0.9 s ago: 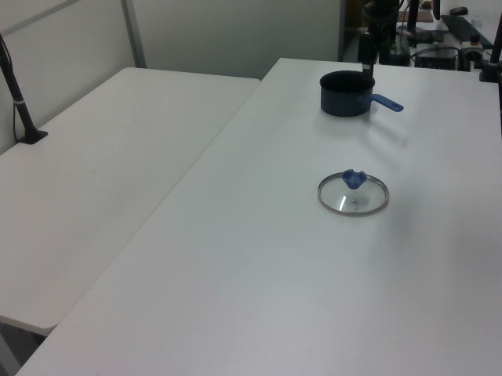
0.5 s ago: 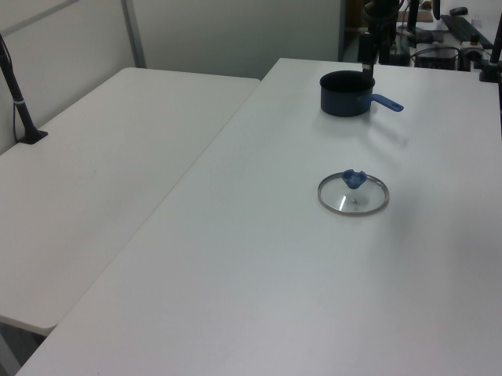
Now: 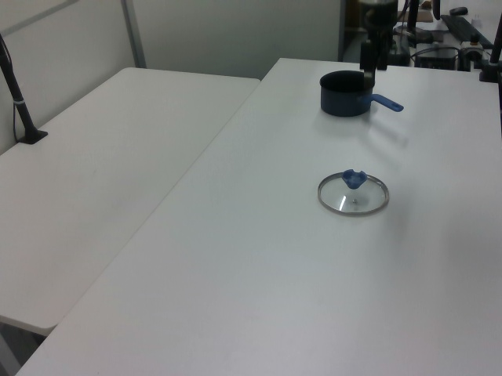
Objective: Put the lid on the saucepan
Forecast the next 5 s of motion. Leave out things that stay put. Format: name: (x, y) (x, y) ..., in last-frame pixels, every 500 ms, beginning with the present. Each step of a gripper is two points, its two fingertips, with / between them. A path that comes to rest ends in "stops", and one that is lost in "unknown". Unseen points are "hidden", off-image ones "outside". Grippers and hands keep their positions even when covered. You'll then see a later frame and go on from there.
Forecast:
glass lid with blue knob: (353, 192) (353, 192) (353, 192) (351, 192) (346, 181) (338, 113) (343, 69) (348, 61) (349, 61) (348, 66) (348, 67)
gripper: (381, 71)/(369, 86) (368, 137)/(361, 155) (362, 162)/(356, 181) (361, 176)/(357, 190) (355, 173)/(350, 185) (346, 101)/(337, 110) (360, 54)/(350, 61) (359, 51)/(350, 59) (362, 49)/(353, 57) (361, 58)/(352, 66) (361, 59)/(352, 67)

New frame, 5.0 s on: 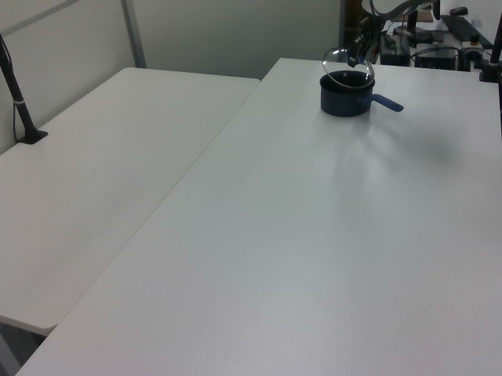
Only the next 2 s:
glass lid with blue knob: (348, 67) (350, 70) (350, 73) (348, 79) (348, 79)
gripper: (361, 59)/(352, 67) (362, 61)/(354, 69) (362, 63)/(354, 71) (363, 65)/(349, 76) (348, 56)/(332, 68)

